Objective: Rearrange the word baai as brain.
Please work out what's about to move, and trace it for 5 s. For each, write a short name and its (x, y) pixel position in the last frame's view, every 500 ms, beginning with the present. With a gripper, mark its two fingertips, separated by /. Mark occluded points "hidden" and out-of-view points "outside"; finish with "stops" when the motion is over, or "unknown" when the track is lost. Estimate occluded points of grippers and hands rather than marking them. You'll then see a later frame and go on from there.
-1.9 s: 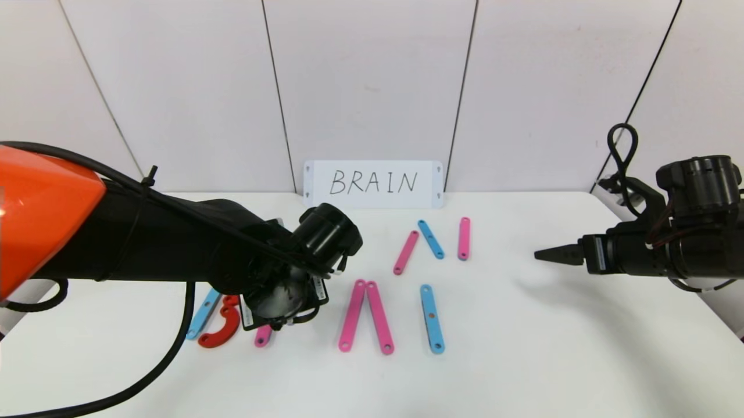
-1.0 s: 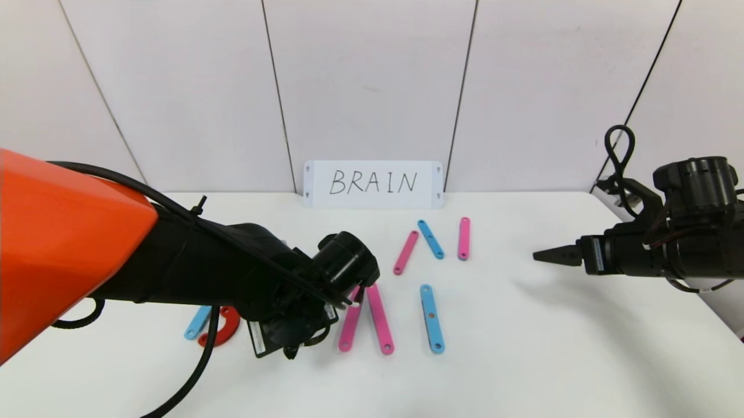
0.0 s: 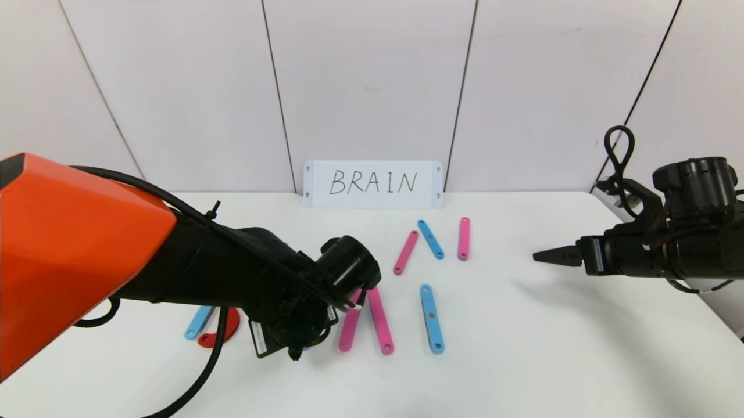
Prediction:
robot's left gripper: (281, 325)/(305, 315) (268, 330)/(325, 307) (269, 313)/(330, 298) (273, 272)/(332, 274) (255, 216)/(301, 215) (221, 190)/(259, 193) (220, 190)/(258, 192) (221, 190)/(259, 193) (224, 193)/(261, 195) stops
robot's right gripper: (536, 262)/(576, 261) (536, 263)/(575, 261) (535, 263)/(574, 261) (533, 264)/(572, 262) (523, 255)/(563, 251) (474, 238)/(523, 232) (425, 245)/(474, 236) (400, 251)/(446, 245) (383, 254)/(428, 249) (385, 260)/(421, 255) (400, 258)/(407, 257)

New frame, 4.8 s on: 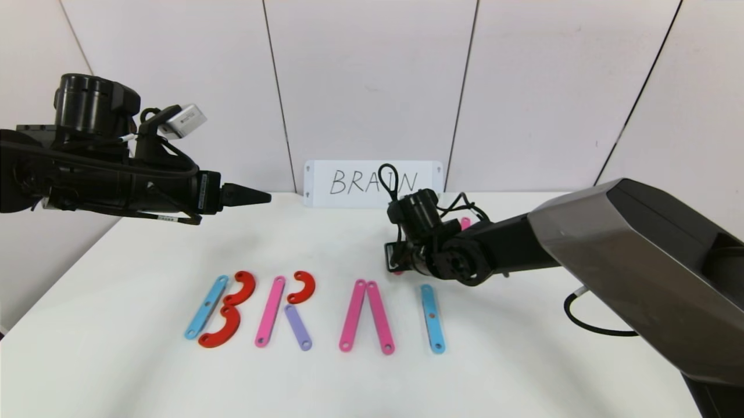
pink strip: (405, 252) (402, 252) (417, 242) (463, 262) (479, 291) (481, 302) (482, 307) (491, 311) (505, 313) stops
robot's right gripper: (394, 259)/(411, 257) (401, 258)/(407, 257) (417, 247)/(423, 247) (463, 267)/(470, 267) (477, 299)/(485, 299) (478, 308)/(485, 309) (478, 313)/(485, 314) (469, 315)/(497, 317) (457, 311)/(511, 315) (455, 309)/(509, 315) (445, 307)/(499, 312)

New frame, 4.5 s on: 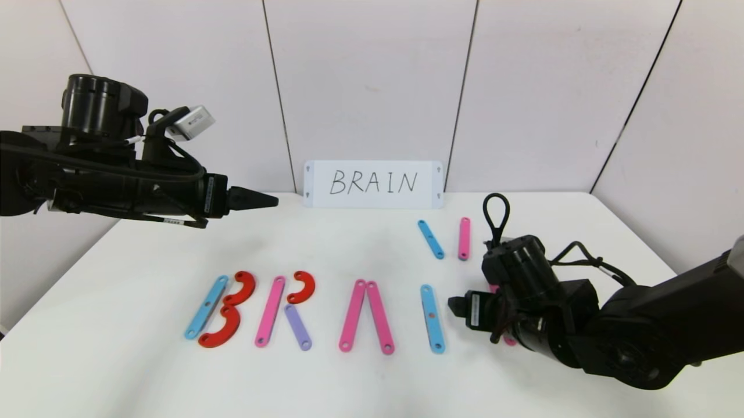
pink strip: (502, 312) (499, 311) (496, 310) (493, 309) stops
robot's right gripper: (454, 309)/(508, 315) (444, 307)/(498, 312) (442, 307)/(496, 311) (449, 299)/(502, 304) (450, 299)/(502, 305) (442, 301)/(493, 307) (440, 298)/(491, 303) (432, 261)/(482, 261) (414, 228)/(457, 220) (409, 238)/(447, 229) (413, 246)/(444, 238)

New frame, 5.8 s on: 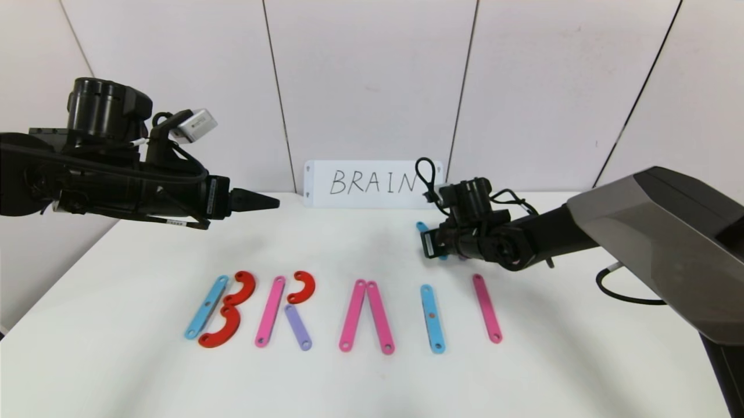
blue strip: (432, 242) (453, 228) (500, 267) (517, 293) (521, 302) (518, 302) (515, 302) (511, 293) stops
robot's right gripper: (428, 245)/(433, 243) (448, 228)/(454, 226) (494, 269)/(500, 267) (516, 299)/(523, 298) (519, 303)/(525, 300) (516, 305)/(521, 303) (510, 306)/(516, 304) (507, 299)/(512, 297) (502, 297)/(510, 294) (493, 305)/(524, 291) (489, 293)/(527, 277)

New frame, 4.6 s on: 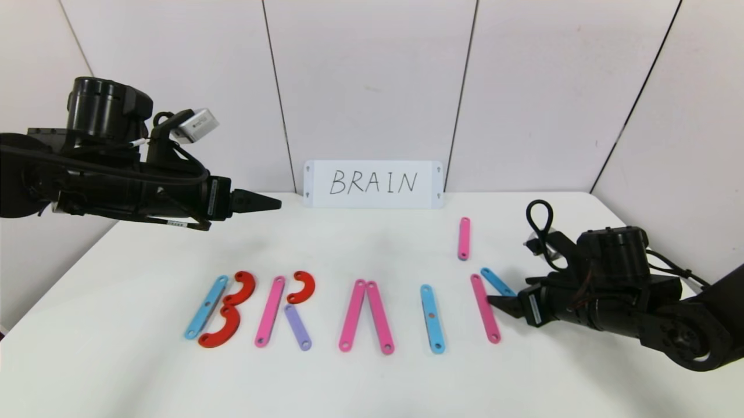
pink strip: (464, 238) (464, 238) (464, 238) (464, 238) (462, 237) (467, 232) (490, 239) (516, 257) (522, 268) (524, 277) (526, 284)
robot's right gripper: (492, 304)/(527, 289) (487, 286)/(526, 271) (459, 247)/(501, 240) (442, 243)/(482, 240) (450, 247)/(471, 245) (459, 244)/(465, 243) (489, 245)/(495, 244) (513, 264)/(520, 265) (517, 277)/(524, 277) (519, 287)/(526, 287) (522, 294)/(529, 294)

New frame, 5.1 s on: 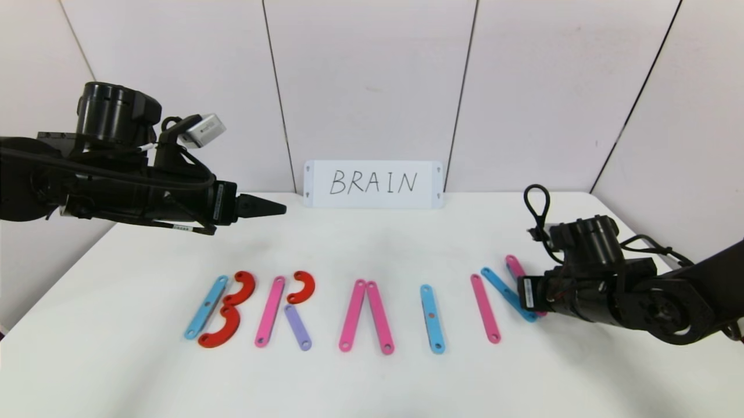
robot's right gripper: (522, 295)/(530, 295) (523, 302)/(531, 301) (524, 307)/(531, 306) (527, 307)/(535, 307) (527, 307)/(539, 307) (513, 301)/(558, 304) (488, 282)/(539, 282) (466, 268)/(513, 268) (459, 271)/(504, 271) stops

